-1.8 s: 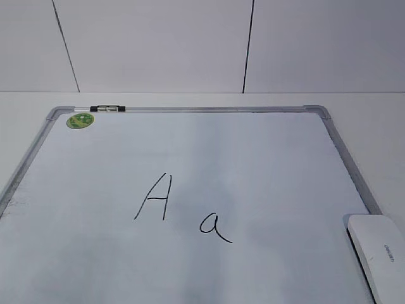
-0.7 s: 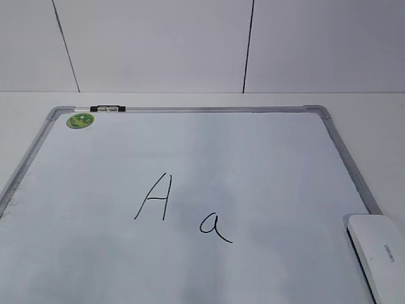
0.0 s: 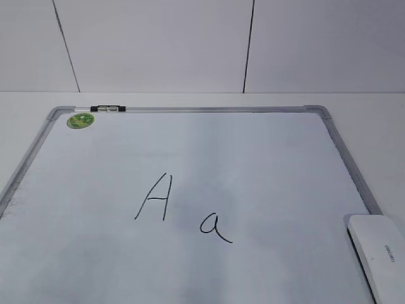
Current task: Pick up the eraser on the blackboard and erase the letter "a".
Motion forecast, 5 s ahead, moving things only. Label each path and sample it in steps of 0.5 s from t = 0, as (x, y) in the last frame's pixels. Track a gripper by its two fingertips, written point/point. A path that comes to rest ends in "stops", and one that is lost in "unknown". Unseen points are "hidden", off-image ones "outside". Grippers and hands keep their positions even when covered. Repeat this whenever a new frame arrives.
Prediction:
robot's right gripper: outside outside outside outside outside outside outside outside (394, 260)/outside (378, 250)/outside (380, 254)/outside

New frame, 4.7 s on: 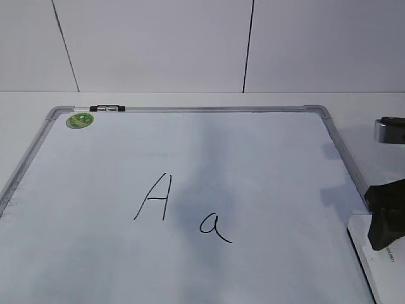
white eraser: (386, 262) (386, 262) (386, 262) (386, 262) (386, 262) (386, 262) (386, 262) (386, 262) (386, 262) (389, 261) (396, 253)
robot's right gripper: (381, 250)/outside (380, 253)/outside (380, 274)/outside (371, 267)/outside (370, 269)/outside (370, 274)/outside (372, 274)/outside (372, 275)/outside (373, 276)/outside (375, 276)/outside (385, 261)/outside

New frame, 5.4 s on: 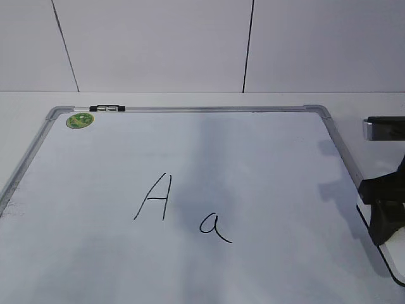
white eraser: (396, 239) (394, 213) (391, 212) (389, 212) (386, 206) (382, 198) (370, 203) stops
robot's left gripper: outside outside outside outside outside/(9, 143) (11, 157)/(30, 158) (20, 171)/(39, 172) (23, 176)/(41, 177) (20, 176)/(38, 176) stops
robot's right gripper: (384, 246)/outside (379, 217)/outside (374, 215)/outside (377, 215)/outside (373, 215)/outside (365, 197)/outside (353, 204)/(398, 199) stops

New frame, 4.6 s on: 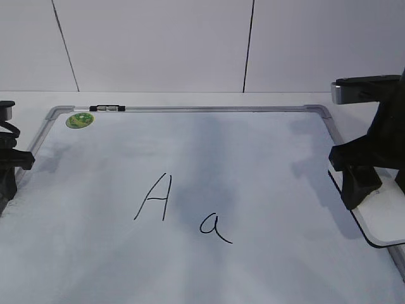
white eraser: (369, 203) (369, 203) (369, 203) (369, 203) (369, 203) (369, 203) (369, 203) (327, 195) (277, 193) (259, 208) (249, 220)
robot's left gripper: (18, 176)/(35, 176) (19, 176)/(37, 176) (18, 172)/(36, 172) (14, 170)/(31, 171) (14, 174)/(32, 175) (19, 175)/(30, 175) stops
robot's right gripper: (352, 205)/(397, 199) (352, 205)/(397, 199) (353, 205)/(397, 199) (353, 205)/(398, 199) (353, 205)/(398, 199) (353, 205)/(398, 199) (352, 205)/(397, 199) (317, 212)/(357, 202) (257, 195)/(292, 182) (236, 216)/(269, 200) (229, 226)/(262, 211)

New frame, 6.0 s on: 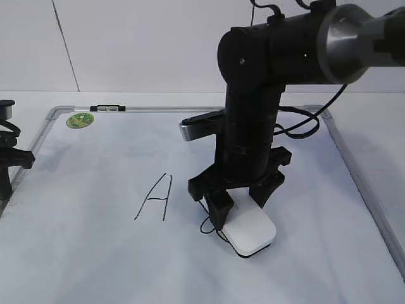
white eraser: (237, 220) (237, 223) (236, 226) (219, 235) (213, 239) (221, 228) (246, 191) (271, 155) (304, 126) (348, 110) (380, 102)
robot's right gripper: (218, 227)/(250, 210) (218, 232)/(251, 215) (217, 236)/(249, 219) (195, 249)/(228, 228) (194, 249)/(227, 228) (203, 241)/(235, 220) (219, 224)/(251, 207) (238, 166)/(272, 150) (284, 111)/(323, 100) (332, 90)/(376, 83) (355, 99)/(399, 96)

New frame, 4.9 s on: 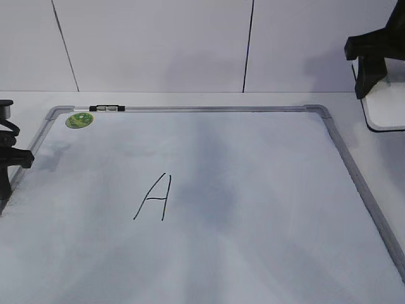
white eraser: (384, 96) (359, 133) (350, 152) (346, 162) (343, 166) (342, 167) (340, 170) stops
robot's right gripper: (360, 92)/(404, 89) (335, 130)/(373, 128) (330, 151)/(366, 150) (321, 168)/(356, 168) (325, 168)/(360, 167) (323, 168)/(357, 167) (319, 174)/(353, 174) (317, 176)/(354, 175) (311, 158)/(349, 156) (324, 112)/(365, 110) (339, 75)/(382, 75)

